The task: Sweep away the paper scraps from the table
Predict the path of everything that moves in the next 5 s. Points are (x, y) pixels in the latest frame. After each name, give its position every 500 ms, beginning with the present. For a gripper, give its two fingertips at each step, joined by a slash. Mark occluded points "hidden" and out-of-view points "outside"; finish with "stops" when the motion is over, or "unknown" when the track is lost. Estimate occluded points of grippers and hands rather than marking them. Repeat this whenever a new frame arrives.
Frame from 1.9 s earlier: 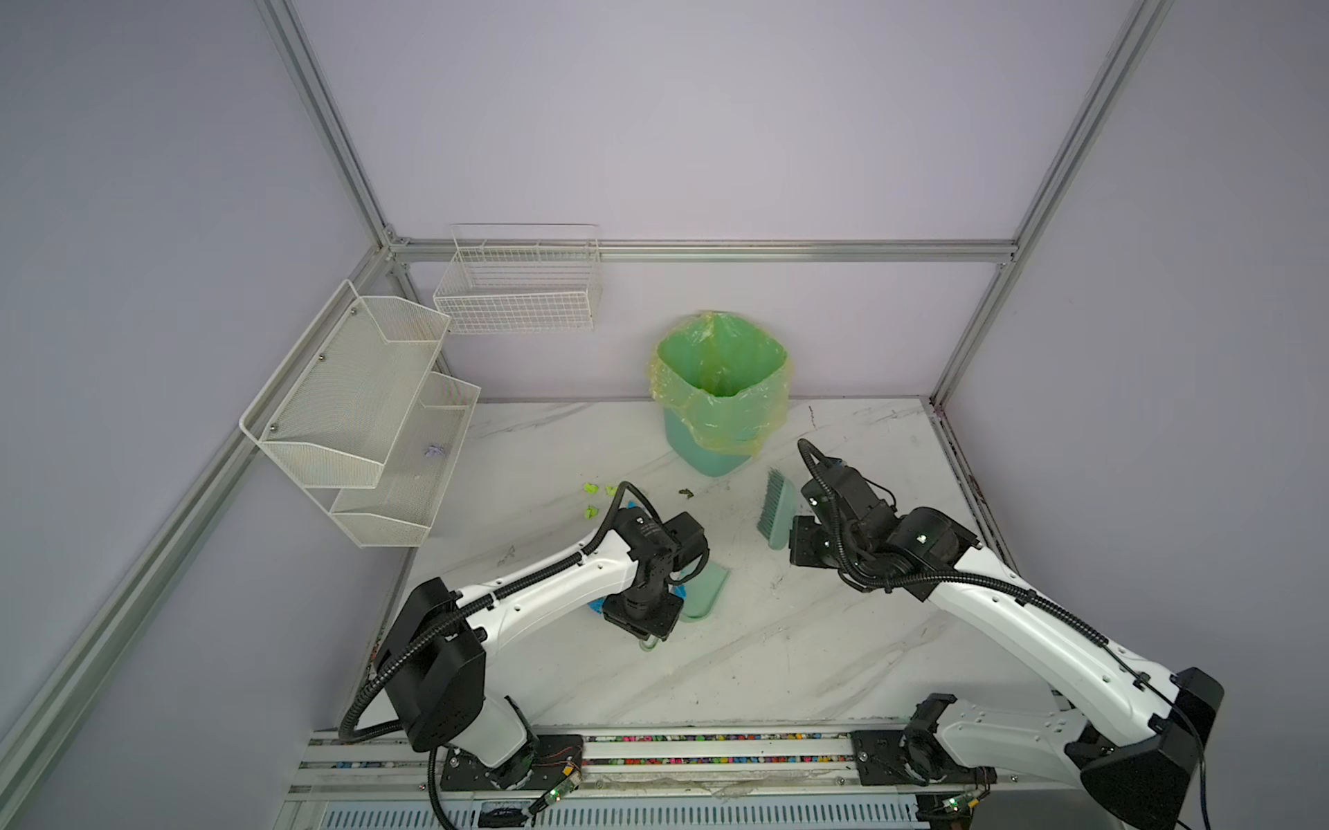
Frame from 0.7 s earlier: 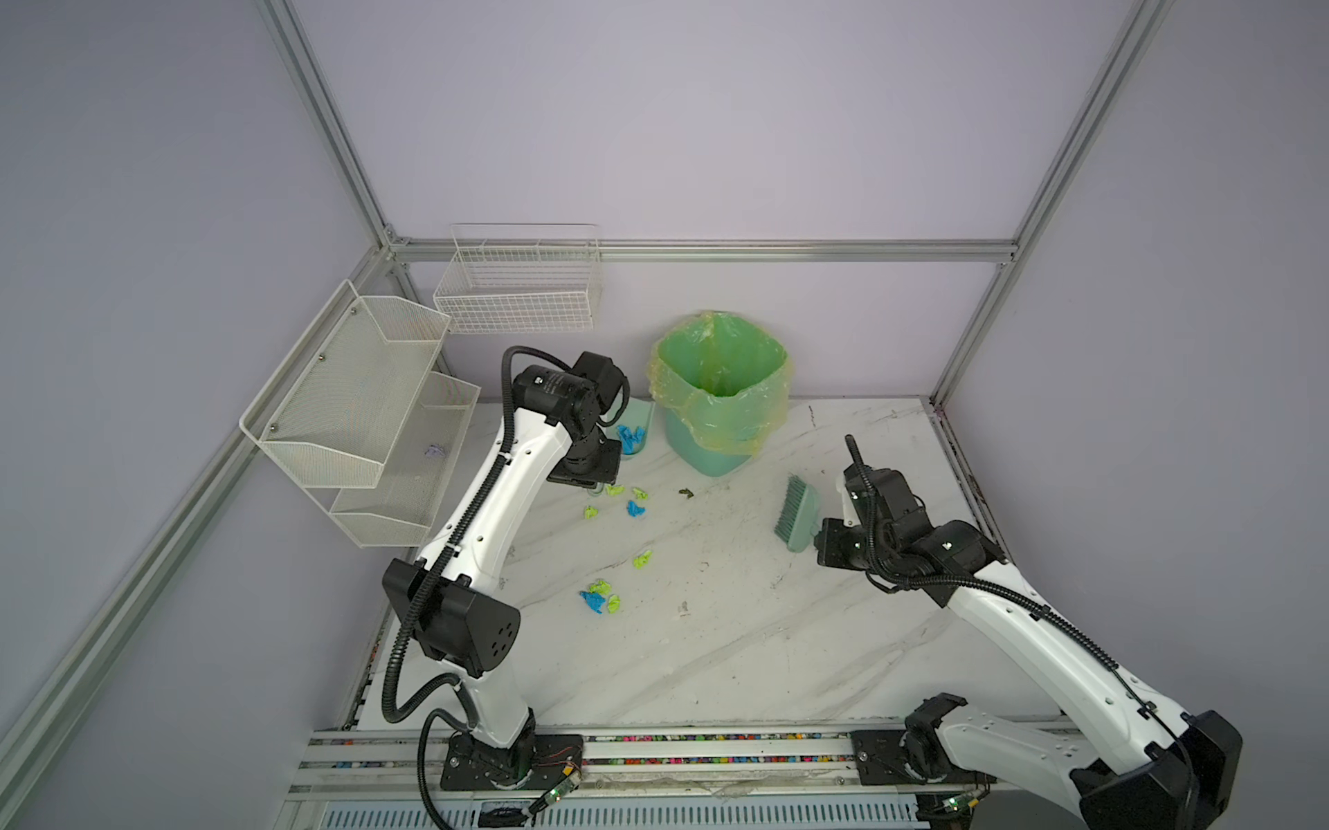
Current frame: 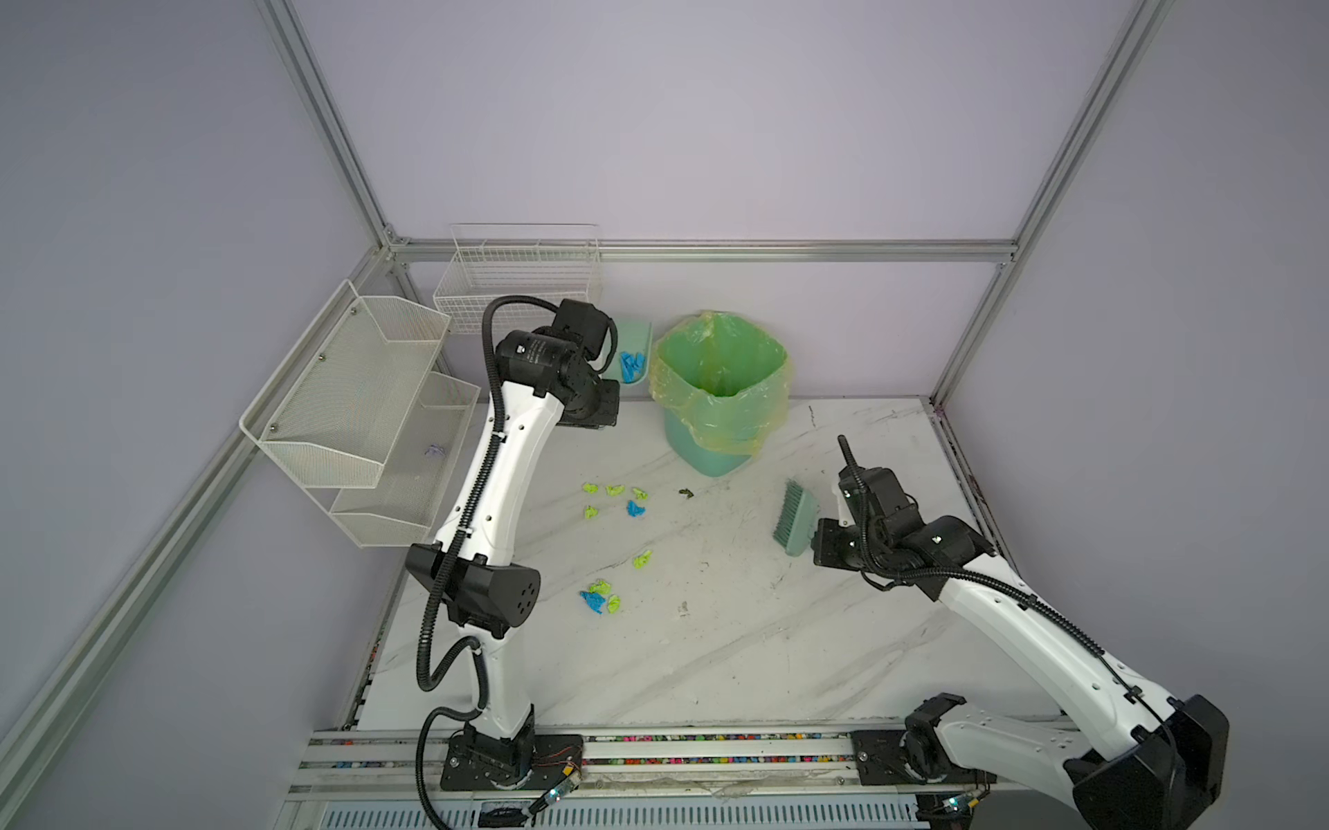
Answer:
green dustpan: (621, 359) (633, 338) (657, 313) (716, 284) (715, 317) (705, 311) (689, 305) (657, 343) (610, 442) (589, 479) (574, 498)
green hand brush: (802, 521) (804, 525) (802, 530) (802, 529) (802, 525) (802, 524) (800, 523) (796, 523) (785, 518) (734, 536) (674, 560)
blue paper scrap: (631, 367) (646, 353) (635, 327) (694, 305) (705, 338) hidden hidden hidden hidden hidden hidden
robot's left gripper: (596, 415)/(597, 415) (611, 398)/(612, 398) (634, 377)/(635, 377) (669, 342)/(670, 343) (669, 345)/(669, 346) (660, 344)/(660, 345) (642, 352)/(642, 353) (617, 403)/(617, 404) (583, 512)/(584, 513) (565, 550)/(566, 550) (555, 564)/(556, 564)
robot's right gripper: (814, 544)/(819, 544) (816, 548)/(821, 549) (815, 552)/(820, 553) (815, 551)/(820, 552) (817, 549)/(822, 550) (818, 548)/(822, 549) (817, 548)/(822, 549) (812, 549)/(817, 550) (804, 545)/(808, 546) (760, 544)/(764, 545) (697, 544)/(701, 545)

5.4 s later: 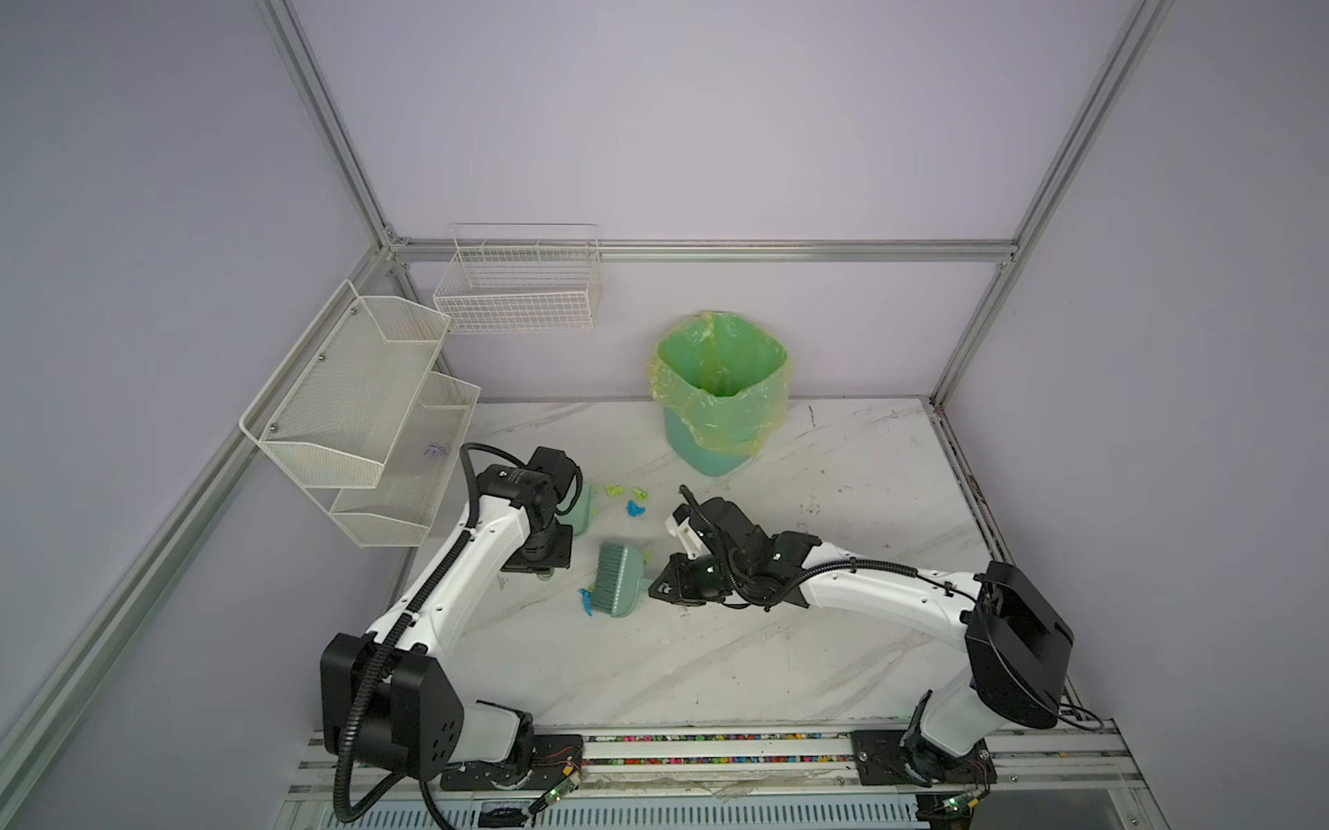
green dustpan: (563, 513) (553, 510) (548, 506) (559, 506) (562, 505) (563, 508) (576, 512) (608, 535) (627, 576) (635, 598) (644, 604)
green hand brush: (625, 579) (591, 568) (575, 593) (662, 556) (666, 547) (635, 586) (680, 566) (721, 517) (745, 503) (750, 515) (743, 527)
blue paper scrap: (590, 602) (569, 600) hidden hidden (679, 560) stops
green paper scrap: hidden (615, 606) (615, 606) (615, 606) (615, 606) hidden hidden (679, 583) stops
green paper scrap: (640, 560) hidden hidden hidden hidden hidden hidden (675, 544) stops
robot's left gripper: (540, 567)/(541, 567) (531, 564)/(532, 564) (528, 563)/(529, 563) (539, 561)/(540, 561) (543, 561)/(544, 561) (543, 562)/(544, 562) (550, 565)/(551, 565) (584, 583)/(585, 583) (592, 623)/(593, 623) (601, 651)/(602, 652) (611, 659)/(612, 659)
robot's right gripper: (651, 593)/(654, 593) (614, 580)/(618, 581) (601, 601)/(605, 602) (684, 566)/(688, 567) (701, 556)/(705, 557) (648, 600)/(652, 600) (711, 572)/(715, 574) (728, 519)/(733, 520) (766, 518)/(771, 517) (767, 525)/(773, 524) (756, 536)/(761, 535)

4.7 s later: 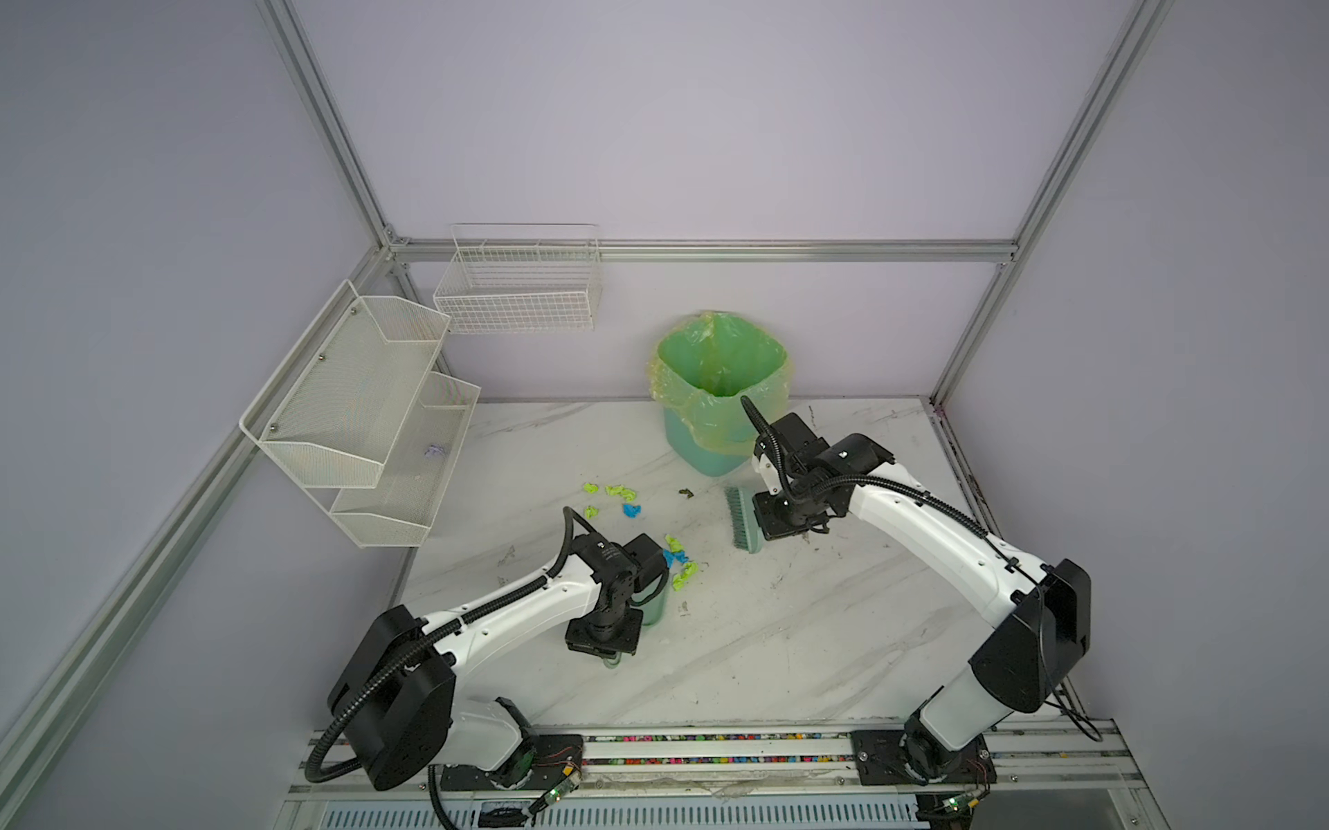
green dustpan: (640, 600) (646, 609) (653, 621) (661, 626) (671, 620) (671, 620) (667, 617) (661, 613) stops
green hand brush: (750, 519) (738, 527) (728, 526) (721, 528) (702, 541) (686, 548) (691, 520) (676, 522) (669, 564) (675, 544) (679, 548)
blue paper scrap: (673, 558) (673, 558) (673, 558) (673, 558) (673, 558) hidden (664, 558) (664, 558) (669, 610) stops
green paper scrap: (689, 571) (689, 571) (689, 571) (690, 571) (691, 571) hidden (671, 636) (666, 633) stops
green paper scrap: (679, 583) (684, 586) (687, 587) (687, 586) (689, 592) (685, 627) hidden hidden hidden hidden hidden
robot's left gripper: (607, 655)/(608, 655) (615, 661)/(616, 661) (614, 675)/(615, 675) (626, 677)/(627, 677) (638, 673)/(639, 673) (640, 676)/(641, 676) (633, 674)/(634, 674) stops
robot's right gripper: (764, 529)/(769, 528) (749, 534)/(754, 532) (741, 535)/(746, 533) (734, 532)/(738, 530) (715, 554)/(719, 552) (709, 560)/(713, 557) (695, 513)/(699, 510) (693, 531)/(697, 528) (683, 579)/(687, 575) (696, 554)/(700, 551) (700, 557)/(704, 554)

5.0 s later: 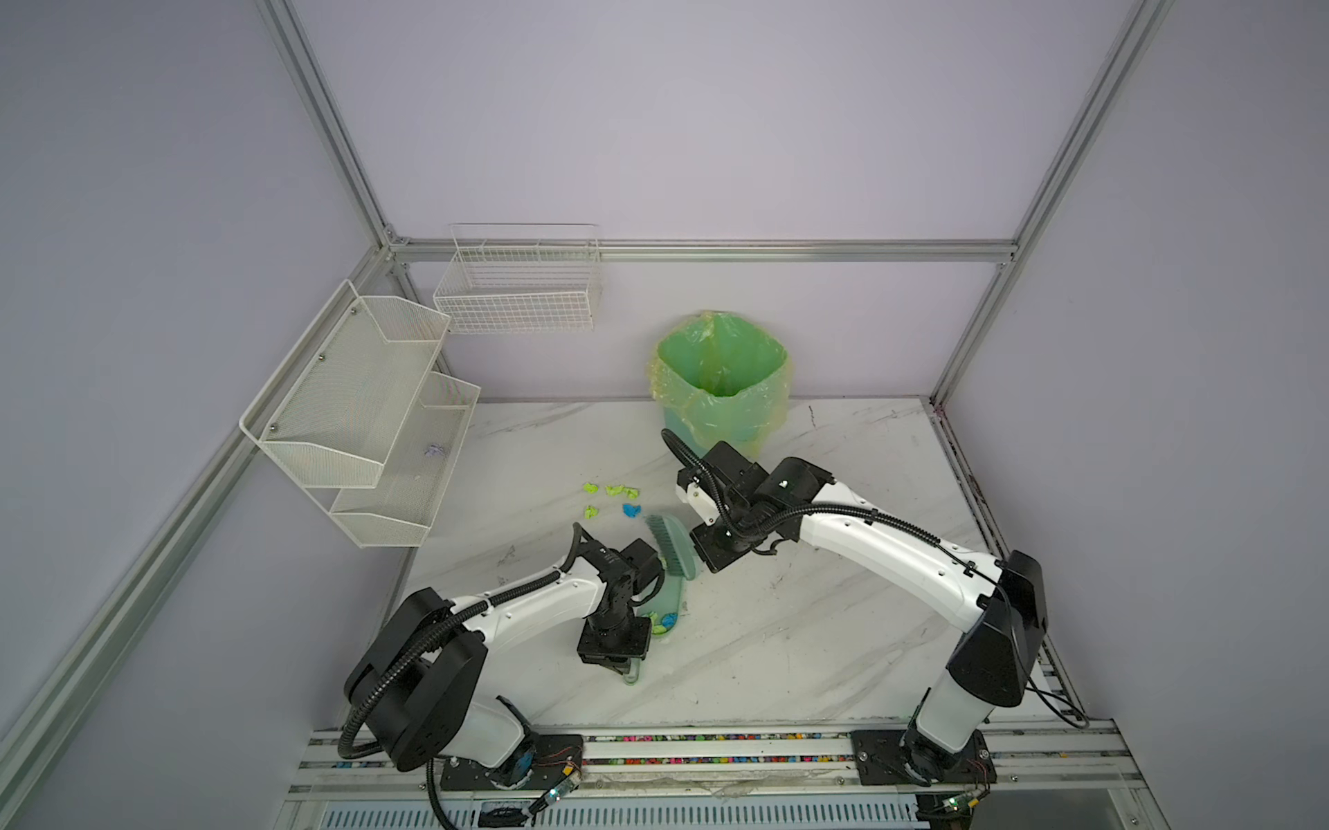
green dustpan: (654, 608) (652, 585) (647, 534) (637, 469) (635, 416) (638, 374) (639, 346) (641, 325) (660, 309) (689, 310) (704, 317)
green hand brush: (679, 548) (706, 548) (733, 518) (733, 533) (736, 543) stops
blue paper scrap: (669, 618) (667, 602) (659, 550) (650, 483) (650, 430) (653, 387) (657, 359) (660, 349) hidden (660, 326) hidden
green paper scrap: (658, 629) (656, 608) (649, 556) (640, 489) (639, 437) (641, 395) (643, 368) (646, 357) hidden hidden hidden
green paper scrap: hidden hidden (638, 523) (632, 482) hidden hidden hidden hidden hidden hidden hidden
green paper scrap: hidden (685, 564) (708, 530) (709, 545) (710, 554) stops
robot's left gripper: (625, 671)/(626, 671) (625, 646)/(626, 646) (622, 605)/(623, 606) (607, 522)/(608, 522) (615, 452)/(616, 452) (613, 423)/(614, 423) (616, 403)/(617, 403) (628, 397)/(629, 398) (630, 380)/(631, 380) (660, 357)/(661, 357) (657, 350)/(657, 351)
robot's right gripper: (700, 557)/(704, 554) (729, 559)/(734, 557) (751, 533)/(756, 532) (750, 551)/(755, 550) (756, 562)/(761, 561) (755, 565)/(760, 564) stops

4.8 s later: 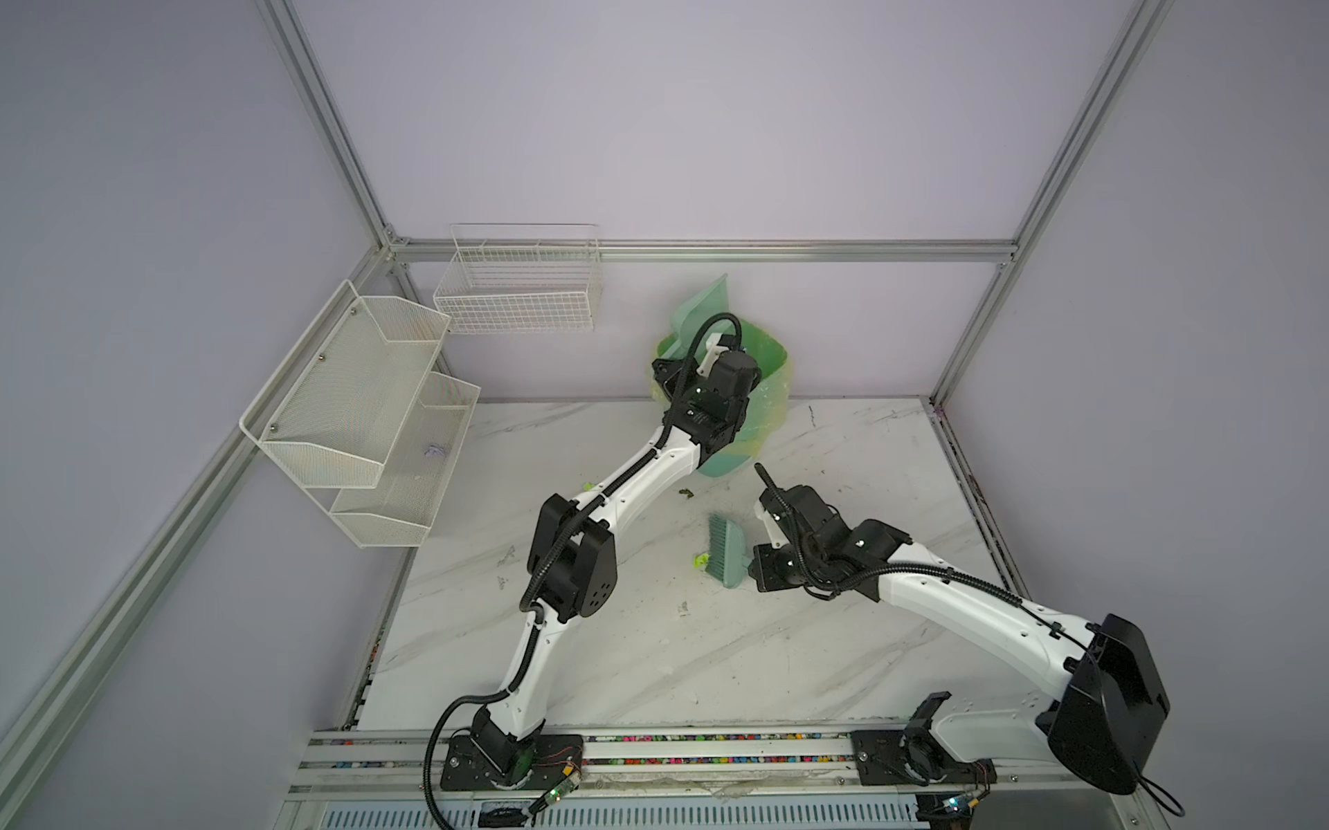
green dustpan: (702, 322) (706, 311) (667, 296) (621, 366) (622, 503) (652, 568) (672, 574) (674, 575) (659, 570) (614, 546) (572, 525)
green hand brush: (733, 552) (733, 549) (733, 544) (732, 540) (727, 542) (722, 545) (723, 548) (731, 553) (733, 536) (699, 509) (663, 485)
robot's left gripper: (658, 359)/(658, 360) (661, 348)/(662, 349) (632, 347)/(633, 348) (587, 445)/(588, 445) (572, 571)/(573, 572) (622, 621)/(623, 621) (639, 625)/(640, 625) (639, 626)/(640, 626) (632, 622)/(633, 622) (601, 595)/(603, 596) (551, 582)/(552, 582)
robot's right gripper: (750, 572)/(755, 571) (751, 571)/(756, 571) (752, 568)/(757, 568) (749, 559)/(754, 558) (746, 565)/(751, 565) (736, 563)/(741, 563) (739, 566)/(744, 565) (749, 579)/(754, 578) (754, 552)/(758, 552) (721, 528)/(726, 528) (680, 499)/(683, 501)

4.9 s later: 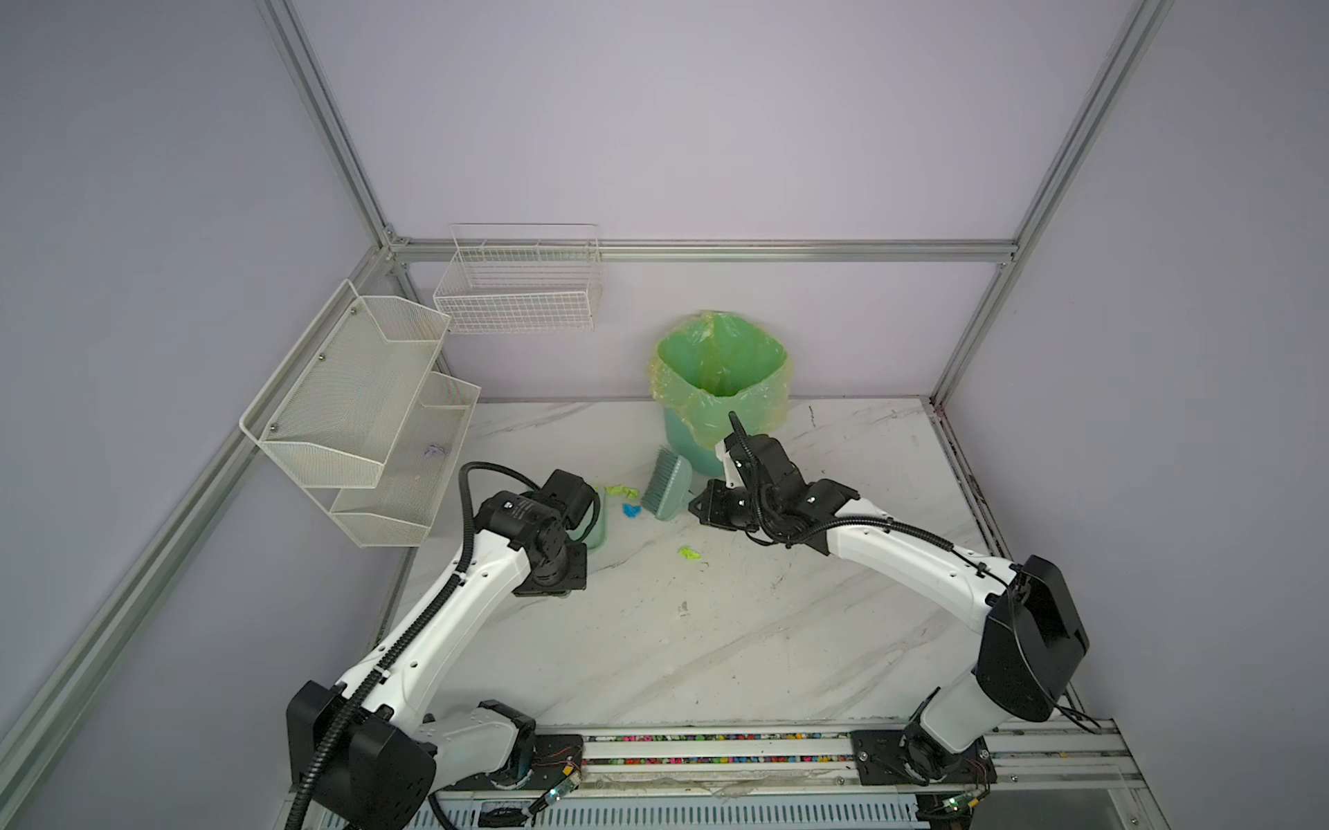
green dustpan: (577, 527) (552, 517) (544, 510) (549, 508) (553, 506) (554, 506) (554, 507) (552, 508) (554, 508) (561, 507) (576, 514)
green hand brush: (673, 488) (622, 473) (596, 481) (616, 500) (639, 514) (662, 510) (637, 515) (648, 523) (662, 515) (653, 508) (702, 517)
blue paper scrap: (631, 510) (631, 510) hidden hidden hidden hidden hidden (658, 519) hidden hidden hidden
green paper scrap: hidden hidden hidden hidden hidden hidden hidden (646, 500) (646, 500) hidden (675, 508)
green paper scrap: (617, 490) (617, 490) hidden hidden hidden hidden hidden (656, 500) hidden hidden hidden
green paper scrap: (631, 492) hidden hidden hidden hidden hidden hidden (662, 504) hidden (679, 533) hidden
green paper scrap: hidden (590, 513) (590, 513) hidden hidden (621, 525) hidden hidden hidden (669, 539) hidden
robot's left gripper: (558, 584)/(559, 584) (534, 574)/(535, 573) (530, 572)/(531, 572) (535, 569)/(536, 569) (538, 569)/(539, 569) (539, 569)/(540, 569) (539, 569)/(540, 569) (538, 569)/(539, 569) (540, 569)/(541, 568) (544, 568)/(545, 568) (556, 571)/(557, 571)
robot's right gripper: (689, 508)/(693, 509) (633, 494)/(637, 497) (604, 493)/(607, 497) (619, 513)/(622, 516) (657, 526)/(660, 529) (684, 522)/(687, 525) (642, 534)/(645, 536) (682, 548)/(686, 550) (678, 509)/(681, 512) (663, 516)/(666, 518) (726, 539)/(729, 542)

